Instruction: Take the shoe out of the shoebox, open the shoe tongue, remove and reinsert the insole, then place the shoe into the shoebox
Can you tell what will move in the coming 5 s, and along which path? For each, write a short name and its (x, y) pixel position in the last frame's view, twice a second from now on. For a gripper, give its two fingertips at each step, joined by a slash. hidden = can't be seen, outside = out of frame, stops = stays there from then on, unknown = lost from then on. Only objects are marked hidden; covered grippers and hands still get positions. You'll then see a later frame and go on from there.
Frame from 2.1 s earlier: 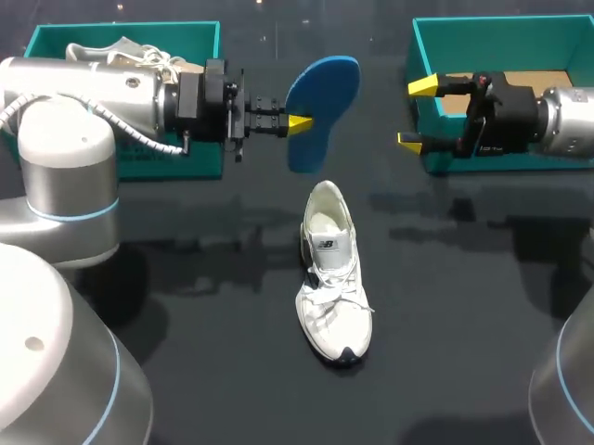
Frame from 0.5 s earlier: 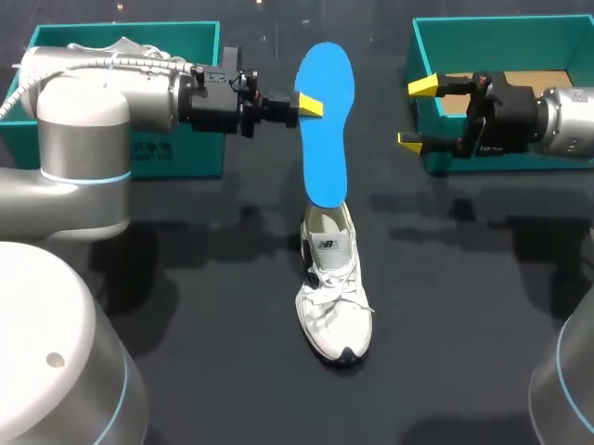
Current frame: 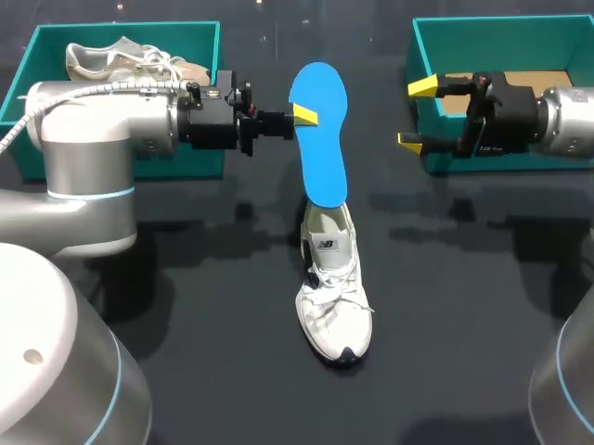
robot's right gripper: (407, 94)/(398, 136) (398, 83)/(405, 122) (387, 81)/(409, 117) (345, 73)/(385, 98) (312, 81)/(365, 91) (291, 92)/(350, 92) (299, 92)/(360, 93) (344, 96)/(402, 112) (369, 106)/(416, 131) (369, 108)/(397, 142) (367, 106)/(379, 146)

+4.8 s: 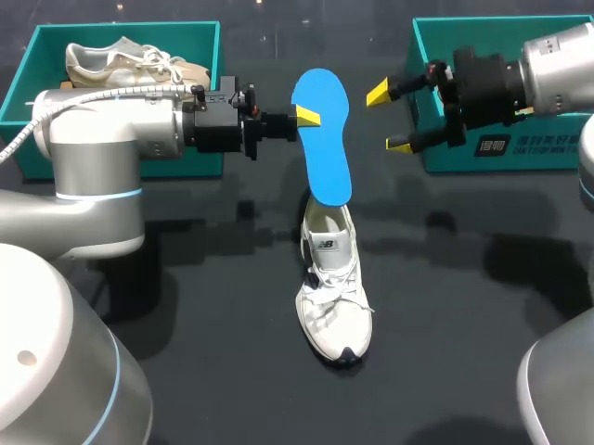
blue and black insole: (323, 134) (320, 122) (314, 107) (306, 91) (298, 90) (293, 100) (294, 120) (299, 129) (314, 124) (321, 127) (327, 130)
robot's left gripper: (319, 124)/(319, 121) (318, 115)/(318, 113) (309, 102)/(309, 101) (302, 92)/(302, 92) (299, 90)/(300, 92) (291, 109)/(291, 112) (291, 122)/(291, 126) (296, 123)/(296, 126) (313, 120)/(312, 122) (317, 123)/(316, 125) (323, 127)/(323, 129)
robot's right gripper: (367, 104)/(383, 143) (367, 108)/(374, 147) (374, 110)/(373, 149) (373, 110)/(372, 149) (373, 109)/(372, 148) (373, 109)/(372, 148) (373, 109)/(372, 148) (373, 109)/(372, 148) (359, 123)/(359, 157) (352, 125)/(353, 156) (347, 127)/(344, 155)

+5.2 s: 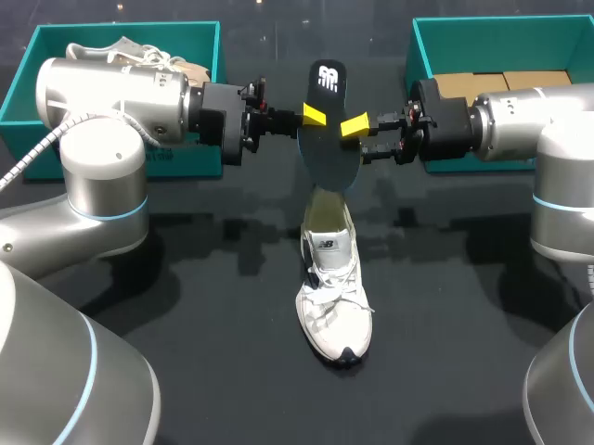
blue and black insole: (329, 128) (333, 131) (335, 133) (340, 132) (350, 135) (366, 133) (364, 132) (355, 137) (352, 140) (346, 139) (339, 140)
robot's left gripper: (324, 124)/(324, 126) (329, 126)/(329, 129) (331, 128)/(330, 131) (313, 133)/(302, 159) (309, 119)/(290, 161) (290, 116)/(264, 162) (292, 136)/(267, 183) (276, 145)/(267, 189) (281, 176)/(282, 213) (287, 191)/(285, 230) (286, 194)/(282, 232)
robot's right gripper: (340, 132)/(338, 152) (330, 141)/(329, 149) (328, 144)/(328, 146) (336, 143)/(336, 145) (340, 144)/(340, 146) (359, 139)/(359, 141) (355, 146)/(355, 148) (346, 150)/(347, 151) (342, 160)/(342, 161) (337, 161)/(337, 162) (333, 162)/(333, 163)

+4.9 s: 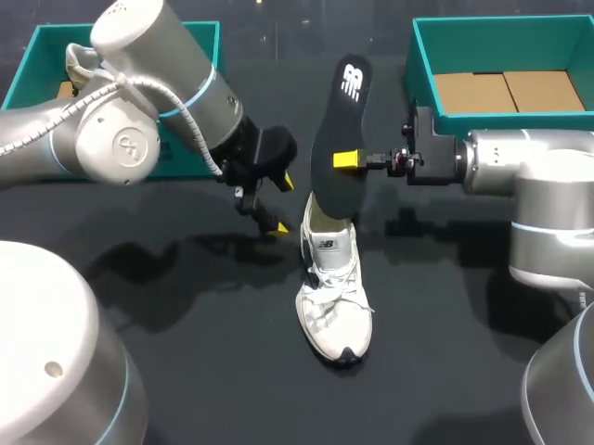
blue and black insole: (341, 140) (334, 142) (330, 142) (328, 141) (329, 145) (330, 156) (334, 168) (336, 172) (334, 186) (332, 200) (334, 205)
robot's right gripper: (333, 162)/(333, 163) (324, 167)/(324, 167) (322, 168)/(322, 168) (320, 170)/(320, 170) (322, 173)/(322, 173) (322, 187)/(322, 187) (326, 198)/(325, 197) (328, 203)/(327, 202) (326, 220)/(326, 219) (326, 231)/(326, 231) (327, 238)/(328, 238)

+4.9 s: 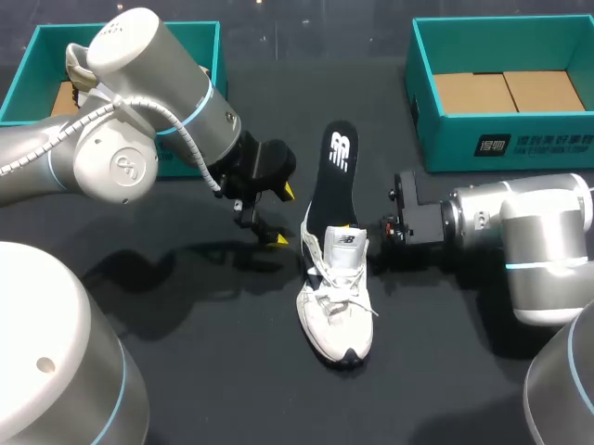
blue and black insole: (334, 205) (331, 205) (329, 203) (327, 201) (326, 201) (328, 208) (329, 216) (332, 230) (329, 228) (330, 228) (335, 250)
robot's right gripper: (327, 238)/(328, 237) (325, 237)/(325, 236) (320, 232)/(320, 231) (317, 224)/(317, 221) (321, 214)/(321, 212) (311, 201)/(311, 200) (319, 222)/(319, 221) (320, 236)/(320, 235) (319, 218)/(319, 214) (323, 203)/(322, 202) (326, 231)/(326, 231)

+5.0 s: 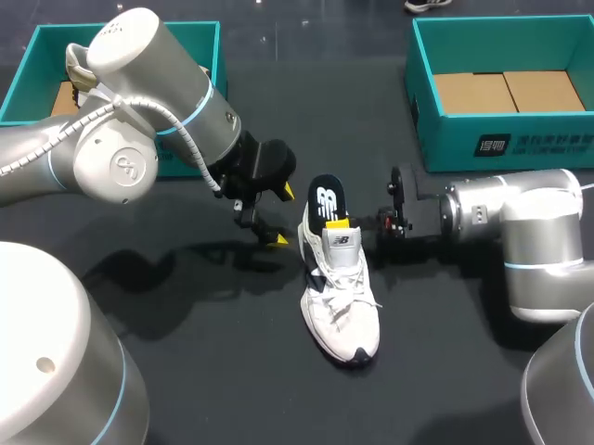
blue and black insole: (335, 250) (332, 249) (332, 250) (336, 269) (336, 266) (337, 273) (337, 276) (337, 272) stops
robot's left gripper: (287, 203)/(283, 243) (287, 203)/(283, 243) (287, 203)/(283, 243) (287, 203)/(283, 243) (287, 203)/(283, 243) (287, 203)/(283, 243) (287, 203)/(283, 243) (286, 197)/(279, 239) (270, 180)/(259, 222) (246, 161)/(229, 202) (218, 132)/(195, 172)
robot's right gripper: (326, 231)/(326, 231) (317, 216)/(317, 212) (316, 207)/(316, 206) (319, 232)/(319, 232) (315, 211)/(315, 207) (318, 219)/(318, 218) (315, 231)/(315, 229) (317, 212)/(319, 208) (329, 193)/(334, 190) (343, 162)/(351, 164) (346, 159)/(346, 159)

